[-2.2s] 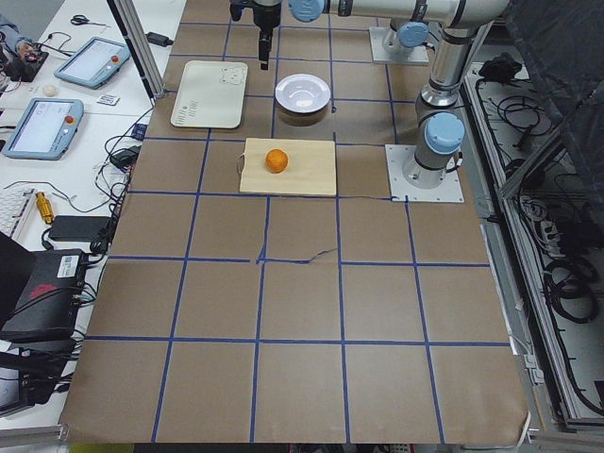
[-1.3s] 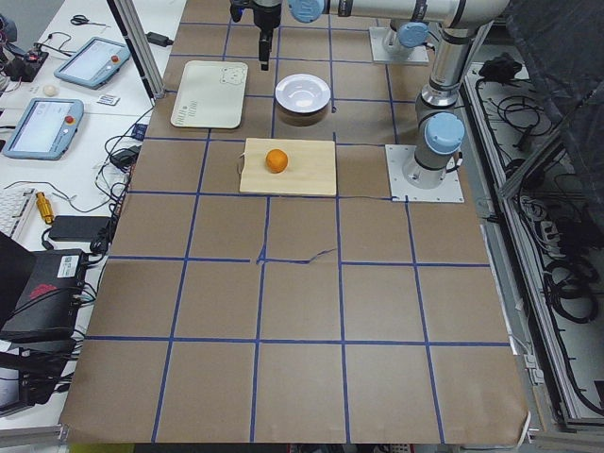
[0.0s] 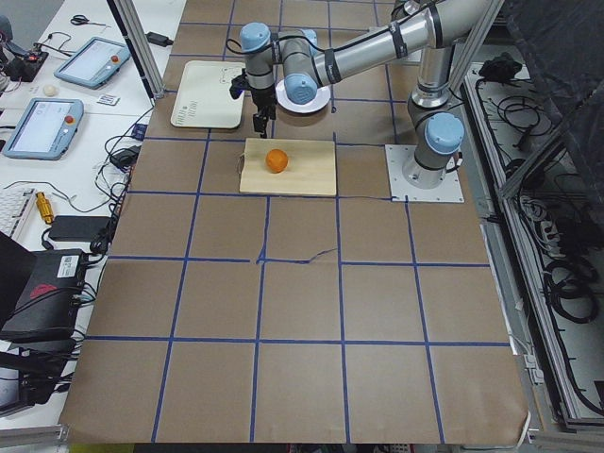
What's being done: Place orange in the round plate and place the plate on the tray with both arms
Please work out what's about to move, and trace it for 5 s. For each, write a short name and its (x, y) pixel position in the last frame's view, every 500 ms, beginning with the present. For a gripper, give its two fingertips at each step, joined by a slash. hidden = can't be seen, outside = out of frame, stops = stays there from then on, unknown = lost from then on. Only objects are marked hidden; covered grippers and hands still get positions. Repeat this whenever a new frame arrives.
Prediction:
orange: (277, 160) (278, 160) (279, 159) (280, 143) (281, 128) (290, 112) (307, 95) stops
robot's left gripper: (264, 135)/(272, 117) (269, 157)/(282, 142) (272, 165)/(286, 152) (270, 164)/(281, 154) (271, 145)/(279, 132) (288, 109)/(291, 96) (308, 94)/(310, 81) (309, 99)/(312, 87) (305, 97)/(307, 81) (305, 81)/(306, 63) (297, 71)/(296, 51)

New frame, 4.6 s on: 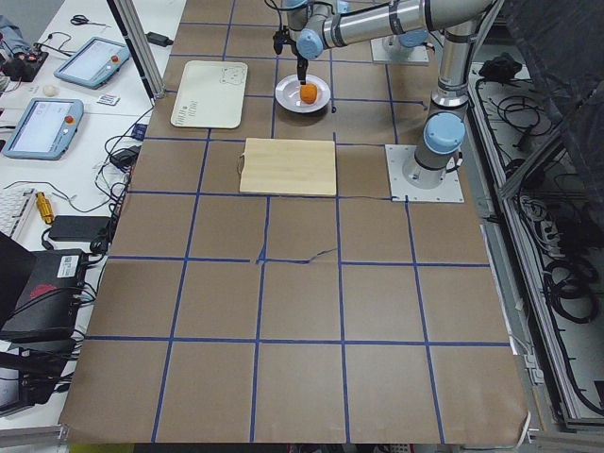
orange: (309, 93) (309, 93) (309, 93) (309, 93) (309, 93) (309, 93) (309, 93) (309, 93) (306, 93) (295, 92) (284, 91)
robot's left gripper: (305, 77)/(306, 59) (294, 72)/(294, 53) (286, 75)/(285, 57) (280, 70)/(279, 51) stops
robot's right gripper: outside (288, 2)/outside (283, 31)/(286, 28) (286, 55)/(288, 55) (289, 68)/(290, 68) (293, 76)/(293, 76) (294, 80)/(294, 80) (296, 84)/(296, 84) (297, 86)/(297, 85) (299, 88)/(299, 88) (292, 85)/(292, 85)

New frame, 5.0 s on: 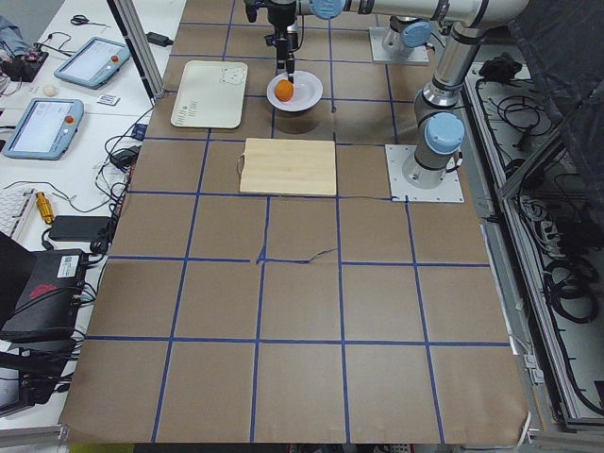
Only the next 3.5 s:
orange: (284, 91) (260, 85) (236, 80) (219, 80) (210, 87) stops
white round plate: (294, 91) (271, 86) (247, 82) (230, 83) (220, 90) stops
robot's right gripper: (292, 85)/(292, 85) (270, 74)/(270, 74) (247, 73)/(247, 73) (228, 78)/(229, 78) (221, 84)/(222, 84) (219, 79)/(221, 78) (223, 49)/(227, 44) (252, 15)/(256, 6)

